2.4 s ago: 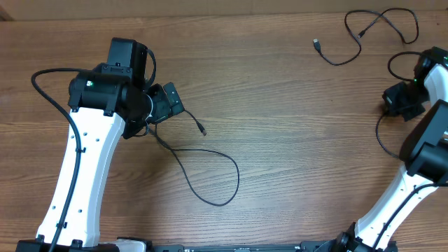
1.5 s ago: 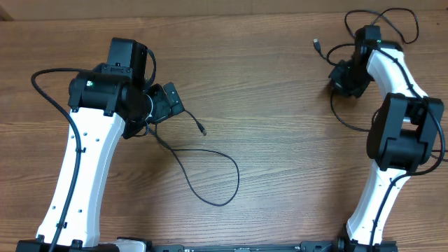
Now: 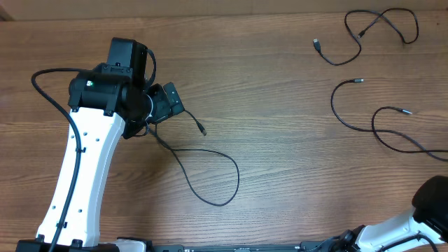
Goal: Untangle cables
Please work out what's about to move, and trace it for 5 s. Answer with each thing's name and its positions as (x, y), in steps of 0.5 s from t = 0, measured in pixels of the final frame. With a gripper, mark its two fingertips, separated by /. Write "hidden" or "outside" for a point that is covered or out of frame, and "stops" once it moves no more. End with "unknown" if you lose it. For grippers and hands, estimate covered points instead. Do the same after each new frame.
black cable with silver plugs: (395, 130) (395, 130) (395, 130) (389, 119) (383, 108) (380, 105) stops
robot's right gripper: outside outside outside outside (426, 66)/(427, 67) (395, 89)/(397, 91) (382, 85)/(402, 107) (440, 59)/(447, 68) (417, 80)/(417, 80) (406, 91)/(407, 91) (427, 85)/(427, 85)

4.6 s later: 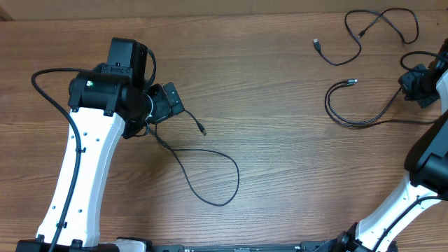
robot's right gripper: (406, 91)/(406, 91) (442, 77)/(442, 77) (443, 69)/(443, 69) (427, 66)/(428, 71) (421, 50)/(438, 84) (428, 57)/outside (441, 75)/outside (421, 78)/(428, 89) (412, 81)/(415, 87) (412, 85)/(412, 86) (395, 82)/(395, 82)

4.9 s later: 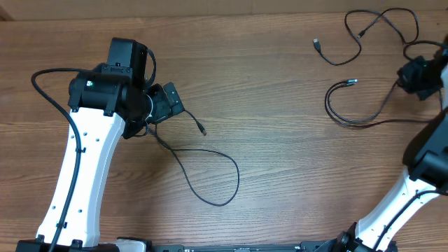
robot's right gripper: (399, 84)/(399, 84) (394, 77)/(394, 77) (375, 66)/(375, 66) (371, 66)/(377, 72) (365, 60)/(387, 82) (405, 16)/(430, 44) (405, 20)/(431, 48) (403, 22)/(428, 50) (401, 27)/(427, 54) (418, 48)/(425, 55) (396, 77)/(396, 77)

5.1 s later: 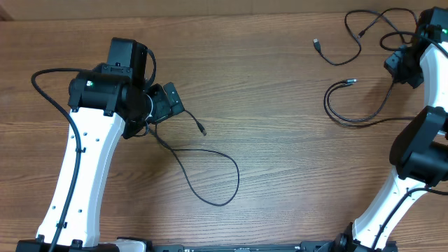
robot's right gripper: (397, 77)/(397, 77) (408, 76)/(408, 76) (405, 70)/(405, 71) (399, 75)/(400, 76) (398, 73)/(398, 73) (397, 72)/(397, 72) (394, 75)/(394, 76) (388, 83)/(388, 83) (385, 85)/(385, 85) (397, 60)/(410, 71) (438, 74)/outside

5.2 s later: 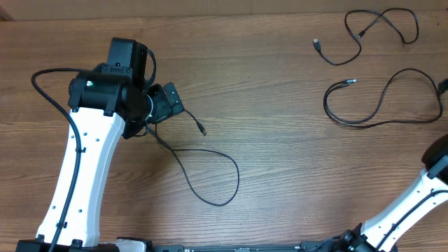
black cable with silver plugs: (377, 102) (377, 102) (375, 98) (373, 95) (373, 94) (373, 94) (373, 94) (372, 92) (371, 89) stops
robot's right gripper: (440, 97)/outside (417, 118)/(427, 130) (412, 109)/(416, 116) (393, 95)/(406, 115) (414, 78)/(431, 108) (357, 78)/(379, 103) (345, 103)/(371, 124) (343, 105)/(364, 124) (339, 110)/(355, 126) (334, 105)/(346, 116) (332, 97)/(348, 112)

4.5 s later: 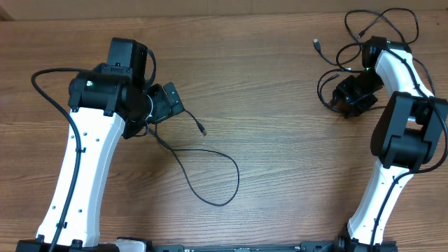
robot's left gripper: (143, 125)/(178, 107) (143, 125)/(178, 107) (143, 125)/(178, 107) (143, 125)/(178, 107) (143, 125)/(178, 107) (143, 125)/(178, 107) (143, 125)/(178, 107) (143, 125)/(178, 107) (144, 124)/(178, 107) (146, 120)/(179, 101) (123, 134)/(151, 105)
robot's right gripper: (334, 105)/(346, 116) (332, 97)/(347, 111) (335, 87)/(360, 109) (336, 62)/(367, 87) (259, 78)/(294, 86) (244, 80)/(278, 84) (226, 101)/(260, 101) (226, 99)/(260, 99) (227, 98)/(261, 98) (222, 113)/(252, 108) (204, 138)/(228, 121)

